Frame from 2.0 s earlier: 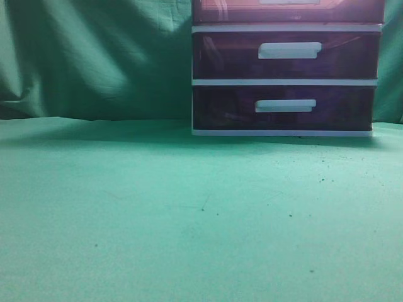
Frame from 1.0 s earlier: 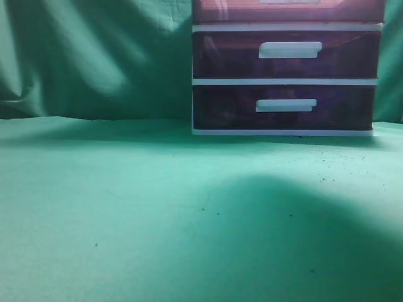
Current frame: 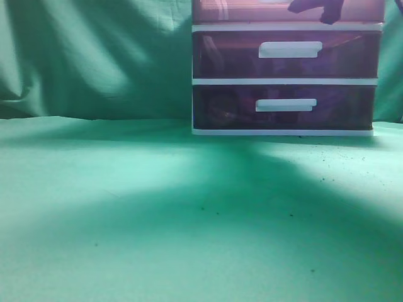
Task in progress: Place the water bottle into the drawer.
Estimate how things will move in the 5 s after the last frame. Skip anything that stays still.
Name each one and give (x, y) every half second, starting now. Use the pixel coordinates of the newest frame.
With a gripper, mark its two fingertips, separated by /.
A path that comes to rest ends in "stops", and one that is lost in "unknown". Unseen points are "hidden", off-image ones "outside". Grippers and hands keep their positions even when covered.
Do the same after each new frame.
translucent purple drawer: (288, 8) (291, 6) (298, 4) (298, 4) (298, 5) (298, 5) (298, 5) (298, 5) (298, 5) (297, 4) (291, 6)
clear water bottle: hidden hidden hidden hidden hidden hidden hidden hidden (276, 5) (269, 4) (263, 7)
black robot gripper: (290, 9)/(328, 22) (298, 0)/(335, 17) (346, 0)/(381, 6) (352, 0)/(387, 10) (358, 0)/(392, 14) (361, 0)/(395, 16) (360, 0)/(395, 16) (359, 0)/(394, 15) (358, 0)/(393, 15) (329, 0)/(363, 7) (305, 0)/(342, 15)

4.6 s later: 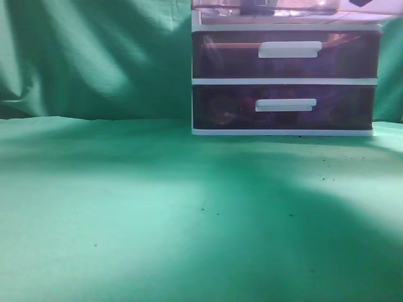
translucent purple drawer: (297, 4) (291, 7) stops
clear water bottle: (268, 4) (262, 8) (261, 12) stops
black robot gripper: (325, 0)/(360, 6) (302, 0)/(340, 17) (296, 1)/(336, 22) outside outside outside outside outside outside outside outside

